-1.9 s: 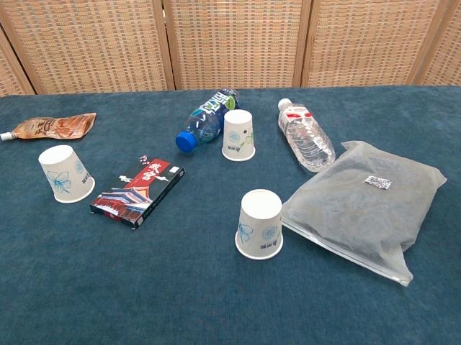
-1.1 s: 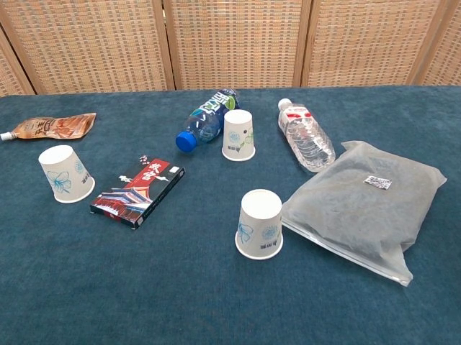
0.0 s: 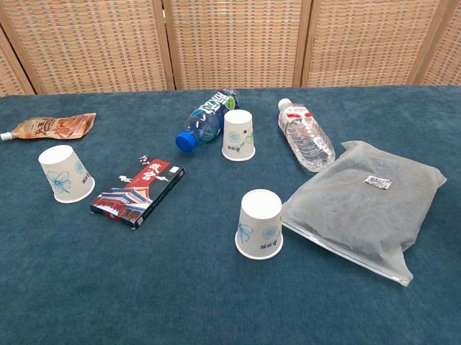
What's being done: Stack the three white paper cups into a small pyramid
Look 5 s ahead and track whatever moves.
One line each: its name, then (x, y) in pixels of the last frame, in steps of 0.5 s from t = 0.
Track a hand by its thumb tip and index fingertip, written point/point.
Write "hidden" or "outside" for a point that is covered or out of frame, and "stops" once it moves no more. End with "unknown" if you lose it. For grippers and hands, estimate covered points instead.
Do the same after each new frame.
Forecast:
white paper cup: (238, 136) (238, 136) (238, 136) (238, 136) (238, 136) (238, 136) (239, 138) (236, 141) (208, 141) (207, 155) (205, 190)
right hand: outside (430, 111)/(391, 23) (314, 82)/(281, 24) (255, 103)/(227, 56) (254, 119)/(229, 79) (252, 135)/(232, 100) (249, 144)/(233, 113) (242, 146)/(228, 115) (219, 147)/(200, 111) (220, 165)/(197, 122) (218, 201)/(192, 154)

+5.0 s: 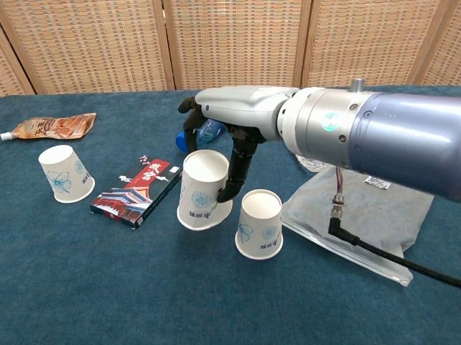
white paper cup: (205, 190) (198, 201) (202, 212) (204, 213) (207, 220) (208, 224) stops
left hand: outside outside outside outside outside outside outside outside outside (11, 137)/(43, 88) (23, 157)/(54, 114)
right hand: (218, 201)/(192, 154) (211, 211)/(187, 165) (215, 221)/(191, 178) (215, 224)/(190, 180) (223, 226)/(190, 180) (224, 216)/(186, 167) (280, 154)/(239, 97) (409, 145)/(371, 52) outside outside outside

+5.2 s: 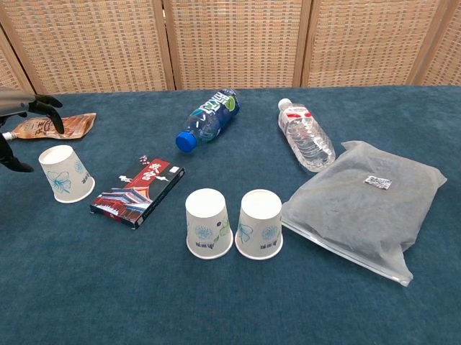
white paper cup: (66, 175) (66, 175) (69, 161) (134, 130) (225, 141) (240, 158) (226, 171) (222, 183) stops
left hand: (32, 170)/(62, 132) (43, 182)/(68, 148) (52, 166)/(69, 135) (116, 133)/(133, 97) (204, 144)/(226, 103) (218, 159)/(245, 119) (204, 171)/(235, 133) (202, 179)/(237, 142) (198, 164)/(245, 115) (160, 107)/(204, 47) (111, 98)/(156, 31)

